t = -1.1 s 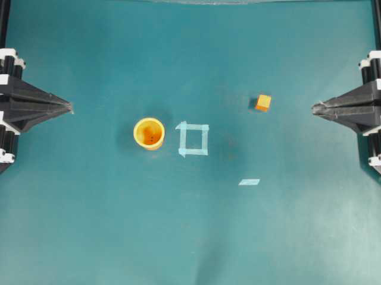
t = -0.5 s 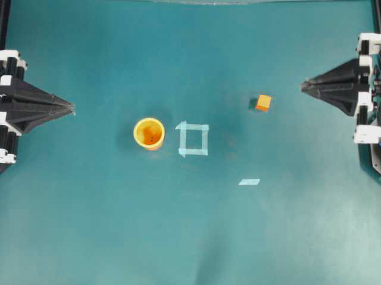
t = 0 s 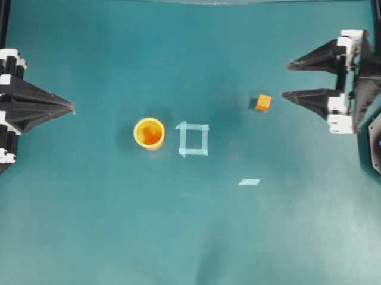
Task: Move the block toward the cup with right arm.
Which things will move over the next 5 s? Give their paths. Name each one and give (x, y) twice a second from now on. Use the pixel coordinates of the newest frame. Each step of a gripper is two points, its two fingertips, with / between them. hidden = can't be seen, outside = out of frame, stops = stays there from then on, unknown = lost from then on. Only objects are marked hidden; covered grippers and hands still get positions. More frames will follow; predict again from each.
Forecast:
orange block: (263, 103) (263, 103) (263, 103) (263, 103) (263, 103) (234, 93) (195, 82) (150, 98) (134, 108) (137, 109) (138, 109)
robot's right gripper: (282, 101)/(289, 59) (253, 113)/(264, 78) (254, 123)/(264, 90) (256, 118)/(267, 86) (259, 114)/(266, 91) (235, 91)/(243, 65) (192, 97)/(200, 68) (146, 115)/(152, 86) (132, 122)/(138, 92) (136, 123)/(142, 93) (136, 123)/(142, 93)

